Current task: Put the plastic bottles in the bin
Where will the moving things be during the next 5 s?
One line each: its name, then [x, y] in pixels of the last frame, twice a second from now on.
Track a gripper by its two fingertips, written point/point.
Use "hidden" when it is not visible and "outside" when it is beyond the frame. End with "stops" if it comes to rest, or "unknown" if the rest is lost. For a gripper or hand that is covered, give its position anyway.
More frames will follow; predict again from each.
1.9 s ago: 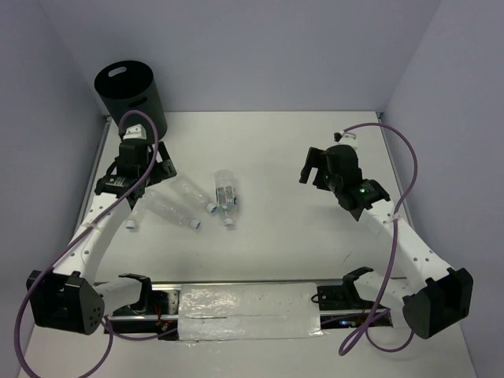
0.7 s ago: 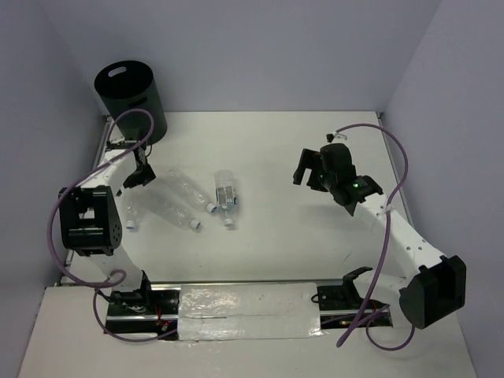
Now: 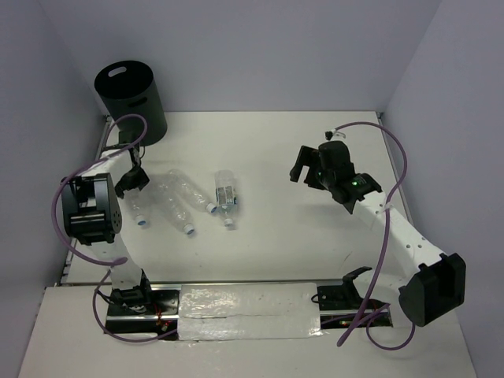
clear plastic bottle with blue-white cap: [133, 199] [112, 127] [95, 49] [111, 54] [122, 91] [122, 100] [122, 100] [122, 100] hidden hidden hidden
clear plastic bottle with blue-white cap: [173, 206] [175, 207] [175, 207] [175, 207] [175, 207] [173, 207] [172, 207] [164, 195] [126, 87] [119, 45] [116, 56]
robot's left gripper: [121, 197]/[138, 189] [93, 113]/[111, 101] [79, 43]/[99, 32] [94, 47]/[113, 37] [100, 58]/[125, 46] [148, 164]/[172, 152] [163, 219]/[184, 205] [163, 213]/[178, 202] [103, 76]/[125, 64] [111, 63]/[130, 55] [108, 70]/[126, 62]
robot's right gripper: [291, 172]/[317, 179] [289, 172]/[315, 179] [292, 169]/[318, 177] [292, 172]/[318, 180] [291, 173]/[317, 181] [294, 171]/[320, 179] [292, 179]/[318, 187] [291, 181]/[316, 189] [290, 181]/[316, 190] [285, 178]/[310, 188] [282, 182]/[308, 190]

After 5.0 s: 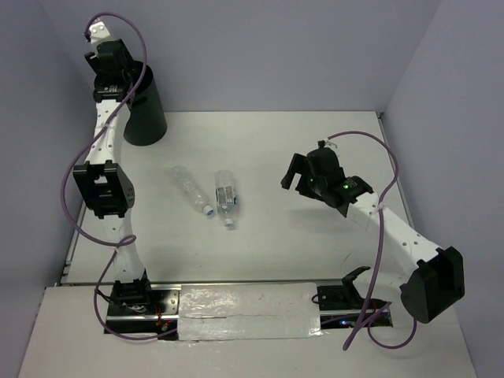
clear plastic bottle with blue-white cap: [116, 55] [127, 85] [130, 98] [130, 99] [130, 99] hidden hidden [131, 99] stops
clear plastic bottle with blue-white cap: [191, 190] [191, 190] [191, 190] [192, 190] [188, 186] [143, 109] [118, 54] [98, 52] [108, 68] [111, 70] [112, 70]
robot's left gripper: [107, 69]/[125, 61] [122, 84]/[148, 76] [172, 136]/[199, 130] [180, 182]/[203, 171] [177, 193]/[191, 185] [134, 101]/[153, 94] [103, 55]/[123, 49] [78, 54]/[96, 44] [93, 70]/[109, 61] [97, 69]/[121, 59] [87, 32]/[116, 21]
robot's right gripper: [283, 182]/[308, 190] [282, 182]/[307, 190] [287, 178]/[313, 187] [288, 180]/[313, 189] [287, 181]/[313, 190] [286, 183]/[311, 191] [284, 183]/[310, 191] [275, 185]/[302, 192] [271, 188]/[298, 193] [264, 189]/[291, 194] [263, 188]/[290, 192]

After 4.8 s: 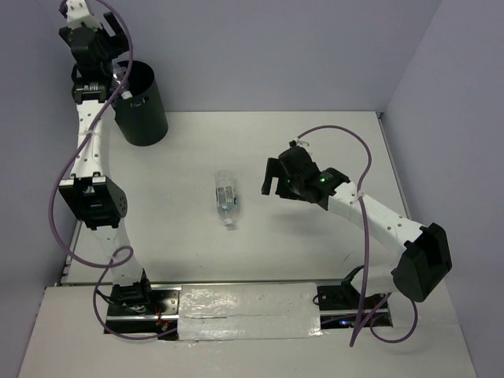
clear plastic bottle with blue-white cap: [112, 70] [112, 70] [112, 70] [112, 70] [112, 70] [112, 70] [112, 70] [114, 62] [115, 53] [116, 59] [120, 81]
robot's left gripper: [91, 38]/[119, 29] [61, 58]/[81, 37] [80, 73]/[90, 51] [90, 72]/[103, 53] [94, 68]/[106, 53] [96, 67]/[109, 52] [99, 70]/[113, 56] [104, 67]/[112, 59] [96, 31]/[107, 26] [107, 59]/[119, 57] [103, 81]/[127, 77]

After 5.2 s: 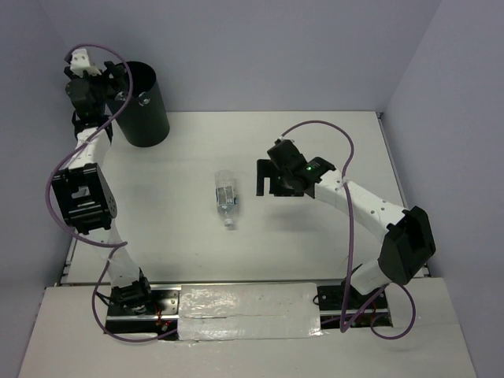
labelled plastic bottle with white cap: [226, 198] [226, 198] [226, 198] [226, 198] [226, 198] [220, 177] [149, 84] [131, 38] [118, 49] [129, 71] [140, 86]
robot's left gripper: [96, 69]/[121, 66] [125, 58]/[155, 52] [201, 195]/[225, 190] [200, 188]/[224, 181] [211, 194]/[235, 188] [214, 176]/[229, 175] [147, 71]/[165, 69] [126, 31]/[144, 30] [109, 49]/[125, 47] [117, 69]/[136, 67] [110, 55]/[137, 54]
robot's right gripper: [258, 192]/[285, 193] [251, 184]/[279, 185] [269, 197]/[297, 200] [245, 206]/[272, 206] [242, 211]/[269, 212] [256, 212]/[284, 214] [258, 203]/[287, 205] [259, 206]/[287, 207] [253, 209]/[281, 208] stops

